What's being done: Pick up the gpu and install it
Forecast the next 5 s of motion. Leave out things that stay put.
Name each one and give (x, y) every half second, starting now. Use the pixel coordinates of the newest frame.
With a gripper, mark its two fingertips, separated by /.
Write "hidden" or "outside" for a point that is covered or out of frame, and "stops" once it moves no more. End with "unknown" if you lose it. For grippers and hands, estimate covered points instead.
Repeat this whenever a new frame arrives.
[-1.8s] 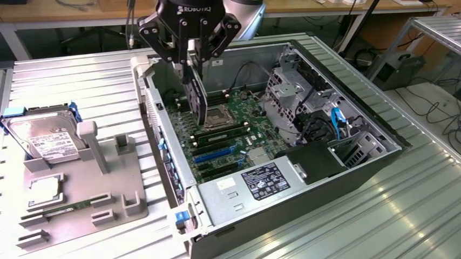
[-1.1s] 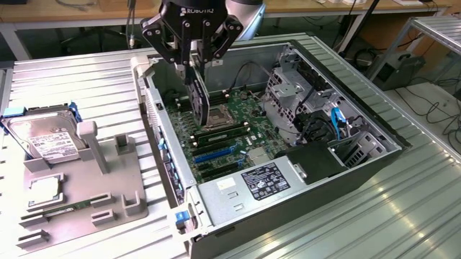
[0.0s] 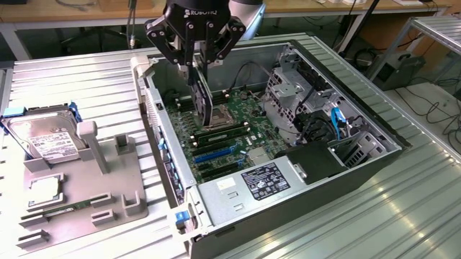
black graphics card: (200, 94) (203, 94) (204, 94) (205, 94) (207, 94) (208, 94) (209, 95) (211, 95) (212, 95) stops
black Robotiq gripper: (192, 84)/(205, 81) (193, 85)/(206, 82) (195, 85)/(208, 82) (196, 86)/(209, 83) (197, 86)/(210, 83) (198, 86)/(211, 83) (200, 87)/(213, 84) (201, 87)/(214, 84) (203, 88)/(216, 85) stops

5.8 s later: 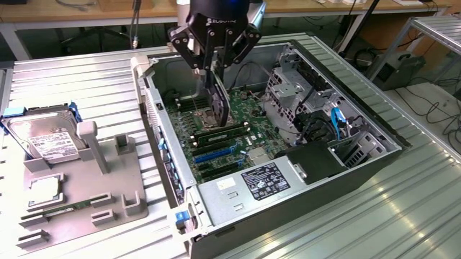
black graphics card: (217, 96) (218, 96) (220, 96) (221, 97) (222, 97) (223, 97) (224, 97) (225, 97) stops
black Robotiq gripper: (207, 89)/(220, 86) (209, 89)/(221, 86) (210, 89)/(223, 86) (211, 89)/(224, 86) (212, 89)/(225, 86) (213, 89)/(226, 87) (214, 90)/(227, 87) (215, 90)/(228, 87) stops

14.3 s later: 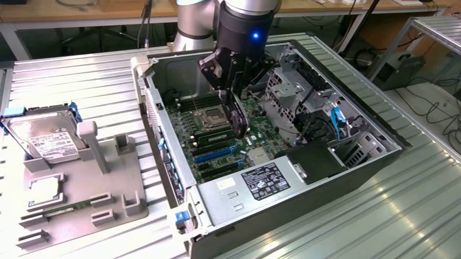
black graphics card: (234, 110) (235, 111) (236, 111) (237, 111) (238, 112) (238, 112) (239, 112) (240, 113) (241, 113) stops
black Robotiq gripper: (225, 104)/(238, 101) (226, 104)/(239, 101) (227, 104)/(240, 101) (228, 105)/(240, 102) (229, 105)/(241, 102) (230, 106)/(242, 103) (230, 106)/(243, 103) (231, 106)/(243, 103) (232, 106)/(245, 104) stops

